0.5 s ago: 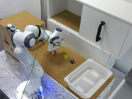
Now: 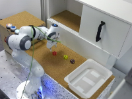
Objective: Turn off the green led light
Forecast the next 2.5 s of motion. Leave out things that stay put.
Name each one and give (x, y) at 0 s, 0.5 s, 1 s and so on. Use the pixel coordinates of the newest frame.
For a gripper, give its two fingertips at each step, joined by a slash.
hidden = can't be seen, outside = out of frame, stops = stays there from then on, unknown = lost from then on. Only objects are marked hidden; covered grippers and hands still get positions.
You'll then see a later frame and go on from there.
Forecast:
gripper: (52, 49)/(56, 45) (49, 46)/(51, 41) (43, 38)/(40, 34) (32, 25)/(25, 22) (21, 19)/(13, 18) (18, 21)/(10, 21)

